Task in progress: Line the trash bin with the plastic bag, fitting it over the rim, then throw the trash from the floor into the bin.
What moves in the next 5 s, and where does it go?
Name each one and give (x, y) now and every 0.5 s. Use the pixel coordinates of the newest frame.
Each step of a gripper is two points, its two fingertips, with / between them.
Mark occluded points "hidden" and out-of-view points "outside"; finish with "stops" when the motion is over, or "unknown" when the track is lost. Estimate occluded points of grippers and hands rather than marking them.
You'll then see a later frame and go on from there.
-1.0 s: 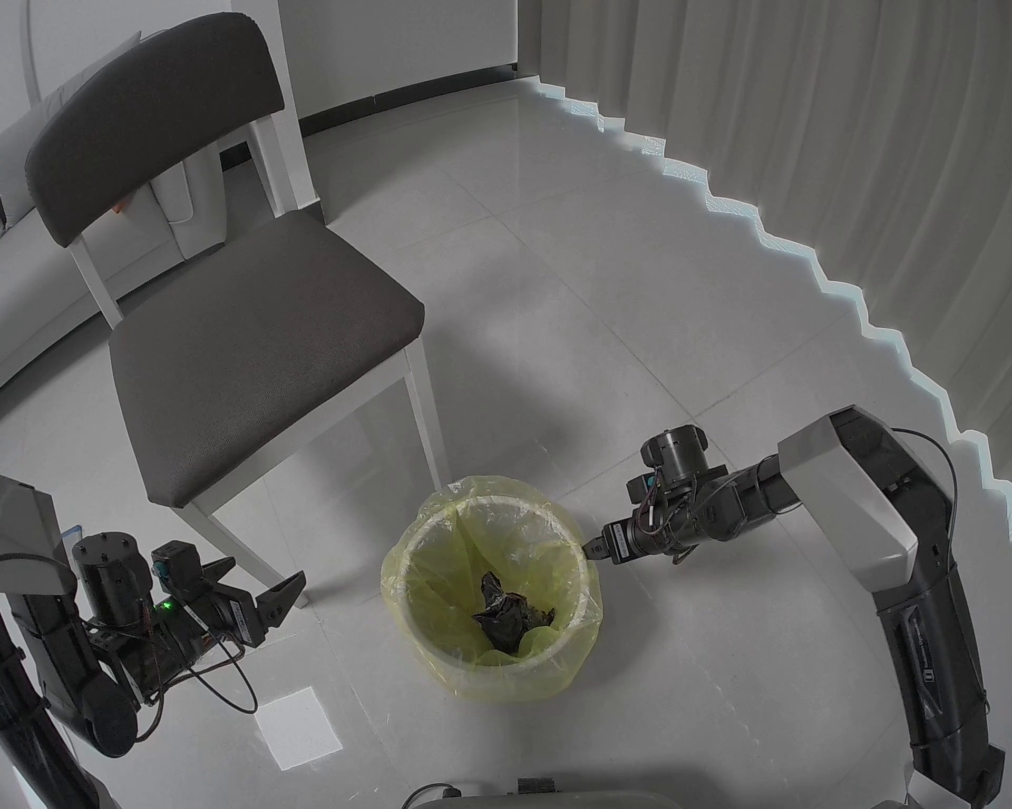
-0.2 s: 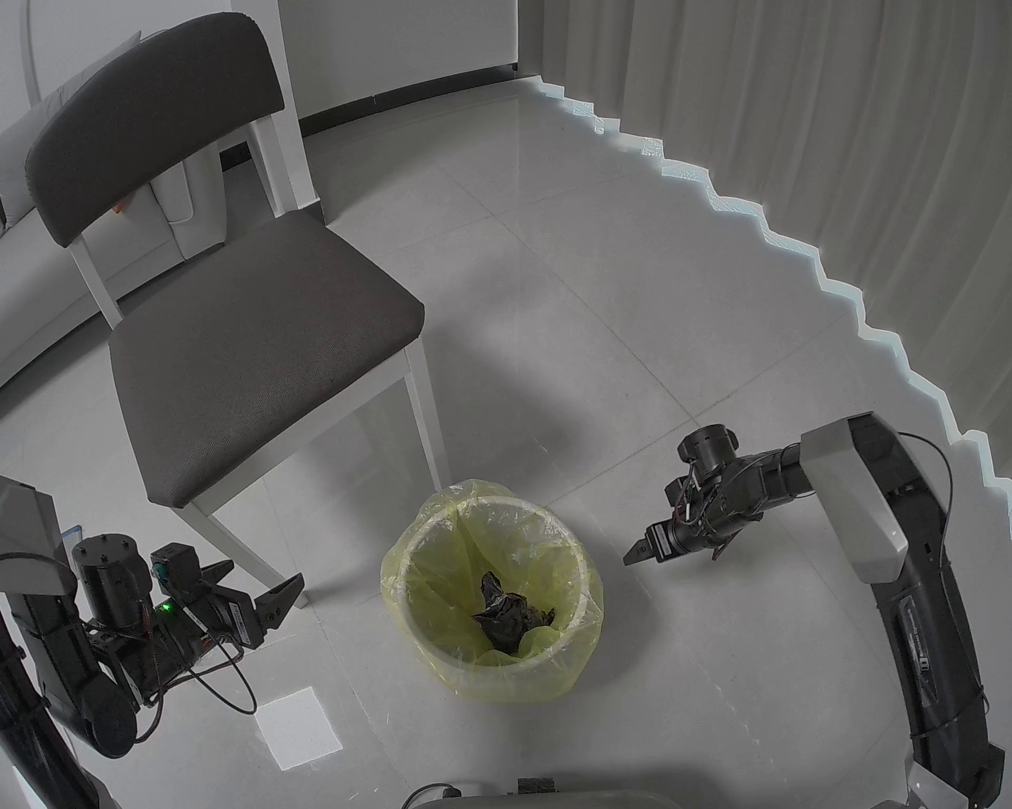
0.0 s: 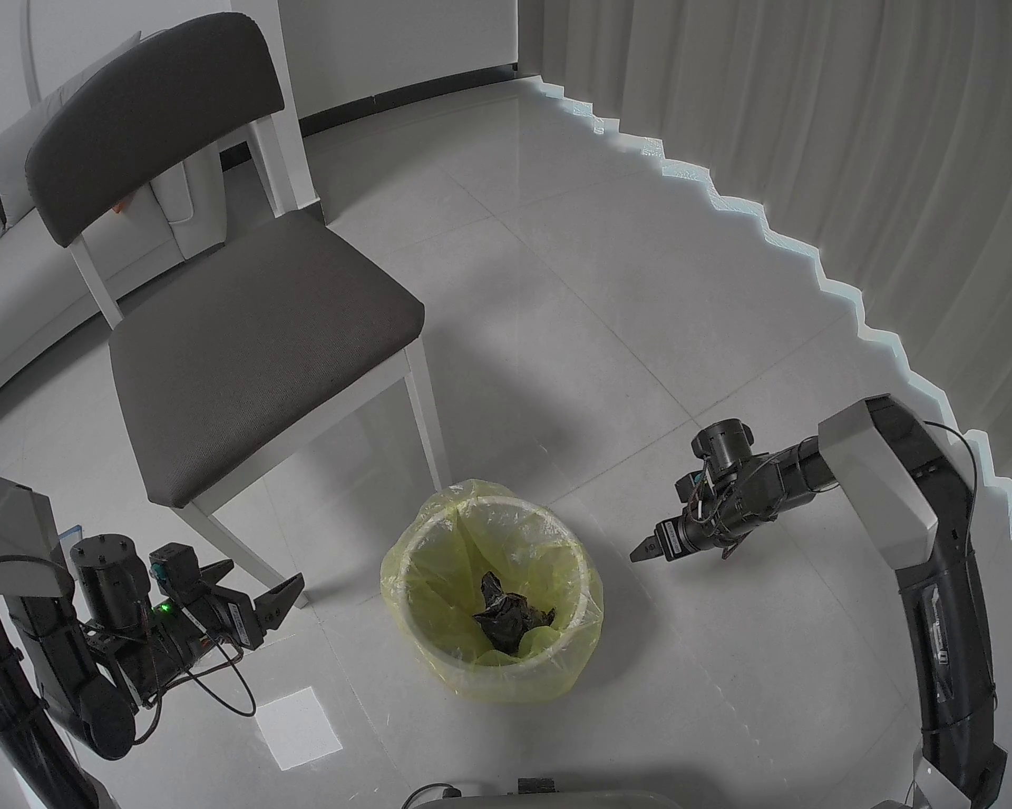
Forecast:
robot's left gripper: (235, 569)/(303, 586) (235, 562)/(303, 581) (235, 555)/(304, 575) (234, 555)/(303, 574) (240, 559)/(308, 578) (239, 554)/(308, 573) (224, 529)/(297, 552) (171, 573)/(245, 608) (86, 639)/(155, 688) (69, 686)/(143, 734) (20, 675)/(70, 675)
robot's right gripper: (635, 559)/(687, 544) (633, 592)/(687, 568) (589, 639)/(644, 598) (595, 614)/(649, 580) (592, 603)/(644, 575) (588, 580)/(639, 553) (672, 555)/(728, 520) (812, 531)/(872, 485) (939, 626)/(985, 566) (935, 710)/(985, 649) (972, 659)/outside

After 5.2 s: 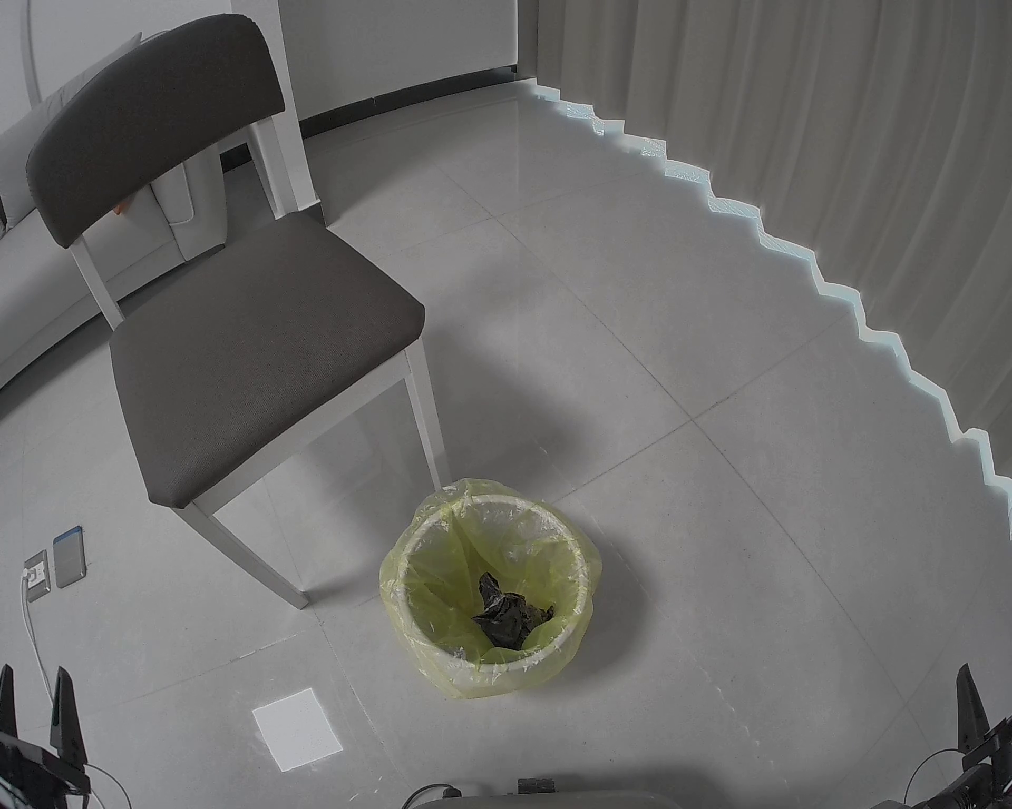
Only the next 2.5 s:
robot's left gripper: (16, 671)/(72, 677) (30, 674)/(102, 700) (61, 683)/(143, 733) (60, 682)/(140, 731) (56, 682)/(122, 714) (40, 665)/(123, 713)
robot's right gripper: (967, 665)/outside (976, 656)/outside (946, 687)/(1005, 642) (957, 675)/(1010, 642) stops

